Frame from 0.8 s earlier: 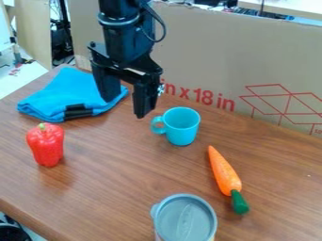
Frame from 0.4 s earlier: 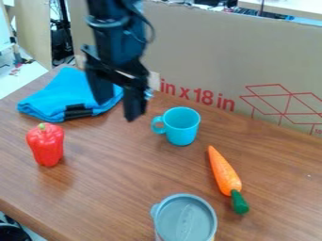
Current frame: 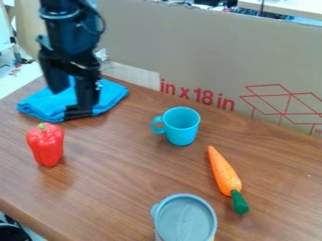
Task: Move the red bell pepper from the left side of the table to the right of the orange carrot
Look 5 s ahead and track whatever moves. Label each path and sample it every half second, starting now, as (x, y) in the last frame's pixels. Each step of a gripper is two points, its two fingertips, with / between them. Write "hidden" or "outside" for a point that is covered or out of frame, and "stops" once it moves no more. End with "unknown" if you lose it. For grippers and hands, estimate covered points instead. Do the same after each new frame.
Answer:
red bell pepper: (46, 144) (46, 144) (46, 144) (46, 144) (46, 144) (54, 137) (100, 126) (203, 110) (280, 122) (270, 139) (261, 148)
black robot gripper: (60, 91)/(86, 109) (42, 104)/(68, 121) (24, 118)/(50, 133) (27, 127)/(52, 139) (28, 128)/(47, 136) (42, 121)/(52, 125) (92, 110)/(97, 113) (195, 94)/(200, 96) (271, 104)/(276, 106) (261, 121)/(267, 123) (253, 130)/(259, 133)

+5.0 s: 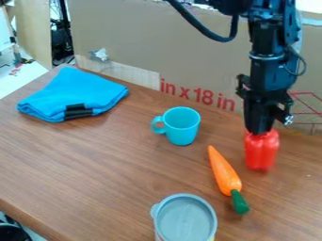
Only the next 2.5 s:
black robot gripper: (253, 130)/(259, 133) (251, 131)/(262, 138) (247, 118)/(267, 130) (224, 88)/(252, 106) (133, 74)/(160, 89) (60, 63)/(87, 76)

